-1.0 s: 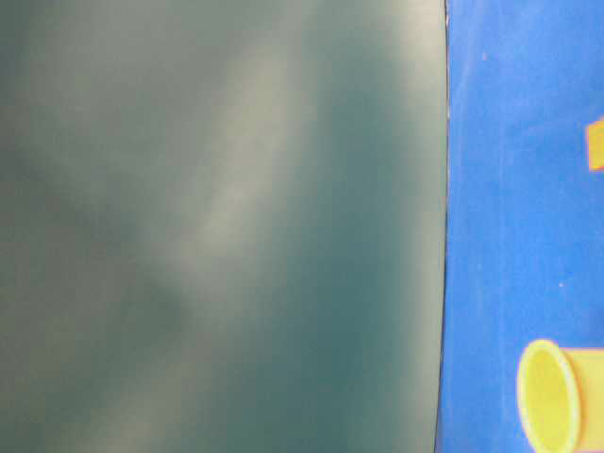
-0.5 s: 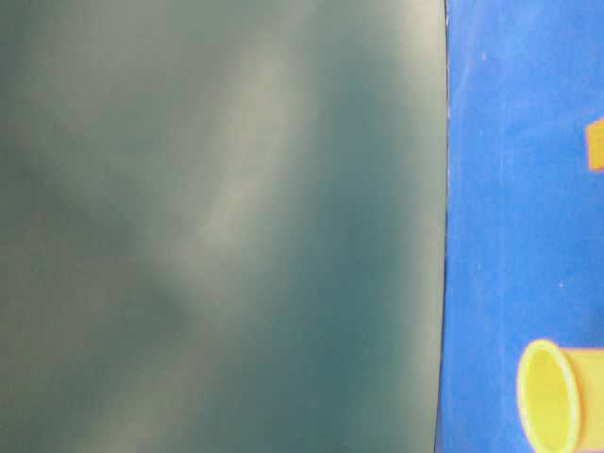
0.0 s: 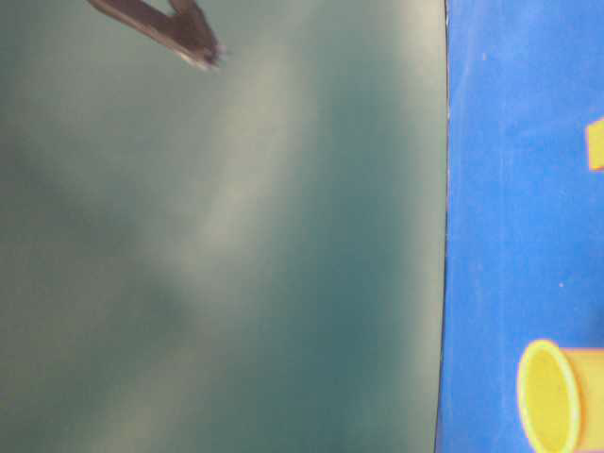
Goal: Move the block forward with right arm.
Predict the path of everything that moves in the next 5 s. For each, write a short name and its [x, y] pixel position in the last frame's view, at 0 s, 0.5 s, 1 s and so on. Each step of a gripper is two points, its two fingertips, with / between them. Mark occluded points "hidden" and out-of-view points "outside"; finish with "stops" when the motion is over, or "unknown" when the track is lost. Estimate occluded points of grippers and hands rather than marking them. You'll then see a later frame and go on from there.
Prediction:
orange block: [598, 144] [598, 144] [598, 144] [598, 144] [598, 144] [598, 144] [598, 144] [571, 143] [431, 105] [304, 66] [244, 28]
black robot gripper: [224, 56]/[212, 68] [300, 80]/[284, 91] [377, 105]/[356, 114] [496, 125]/[462, 136] [579, 139]/[543, 149] [600, 146]/[578, 152] [602, 147]/[600, 153] [598, 142]/[577, 150] [462, 99]/[439, 112] [332, 55]/[310, 76] [277, 5]/[248, 33]

